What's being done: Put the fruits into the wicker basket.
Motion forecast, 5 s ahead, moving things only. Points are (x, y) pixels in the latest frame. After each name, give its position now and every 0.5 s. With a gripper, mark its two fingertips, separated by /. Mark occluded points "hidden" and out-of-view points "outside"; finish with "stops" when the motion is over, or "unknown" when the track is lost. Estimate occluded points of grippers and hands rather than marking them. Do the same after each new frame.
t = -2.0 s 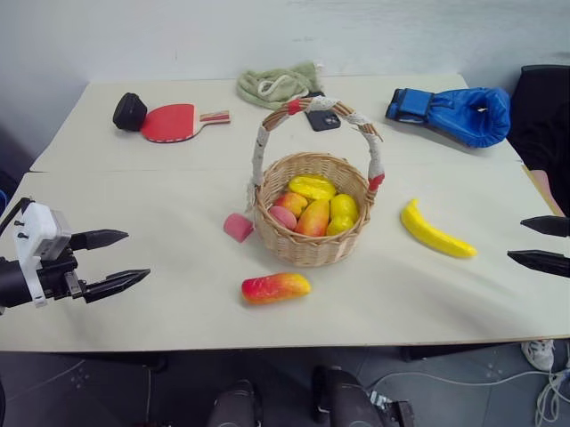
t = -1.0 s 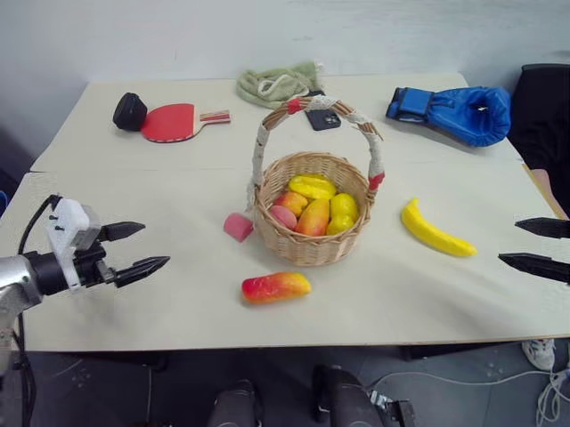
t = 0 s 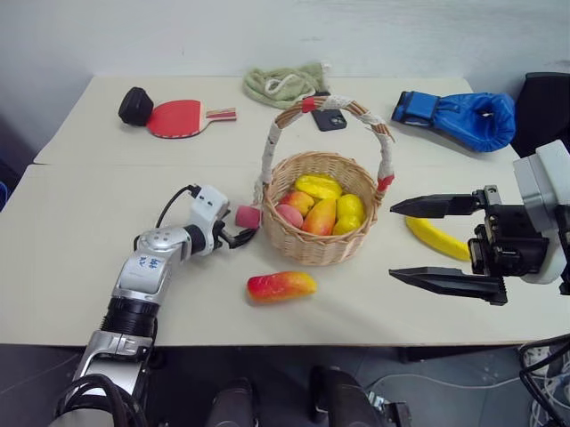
pink foam cylinder: (248, 217) (253, 214) (253, 212) (248, 208) (196, 223) (112, 247) hidden hidden (103, 251) (104, 250) (111, 246)
long red-yellow mango: (281, 286) (284, 286) (284, 286) (284, 286) (282, 286) (282, 287) (280, 287) (278, 287) (275, 286) (281, 259) (313, 193)
left gripper: (234, 210)/(257, 230) (243, 207)/(265, 227) (245, 206)/(264, 223) (242, 212)/(251, 217) (192, 228)/(201, 234) (121, 251)/(131, 260) (176, 239)/(189, 272) (245, 255)/(250, 298) (263, 274)/(266, 308) (265, 251)/(272, 277) (291, 190)/(307, 217)
right gripper: (389, 209)/(388, 271) (386, 208)/(384, 270) (382, 209)/(379, 273) (383, 210)/(381, 275) (379, 210)/(380, 278) (365, 210)/(370, 277) (365, 205)/(368, 267) (375, 201)/(375, 261) (380, 210)/(380, 273) (377, 208)/(376, 270) (376, 204)/(372, 263)

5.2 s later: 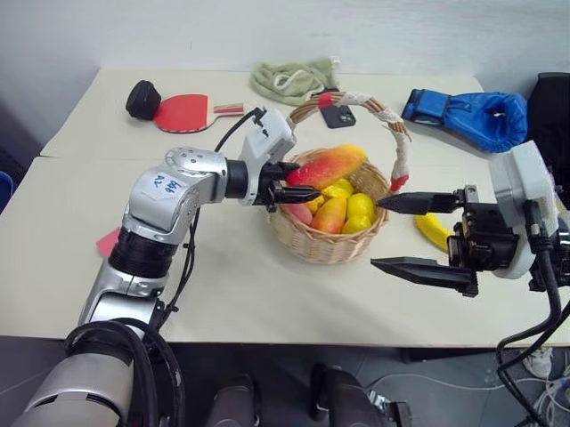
long red-yellow mango: (326, 167) (318, 184) (316, 188) (310, 188) (311, 187) (310, 187) (311, 185) (309, 184) (307, 184) (327, 181) (411, 166)
yellow banana: (446, 238) (446, 238) (444, 237) (439, 233) (436, 241) (416, 257) (343, 223) (296, 202) (293, 201) (311, 196) (389, 170)
wicker basket: (332, 193) (333, 192) (331, 192) (325, 191) (325, 190) (324, 190) (325, 189) (323, 189) (321, 189) (340, 186) (420, 176)
left gripper: (301, 165)/(322, 193) (259, 188)/(265, 227) (240, 200)/(239, 249) (260, 194)/(261, 247) (261, 193)/(265, 247) (256, 188)/(260, 240) (254, 182)/(258, 232) (253, 177)/(258, 228) (257, 174)/(262, 225) (262, 169)/(268, 218) (273, 159)/(280, 207)
right gripper: (376, 203)/(370, 261) (462, 225)/(440, 263) (498, 234)/(469, 259) (450, 227)/(427, 248) (440, 239)/(422, 252) (419, 253)/(405, 268) (349, 210)/(330, 231) (341, 181)/(317, 206) (388, 168)/(361, 186) (391, 157)/(376, 162) (472, 156)/(459, 160)

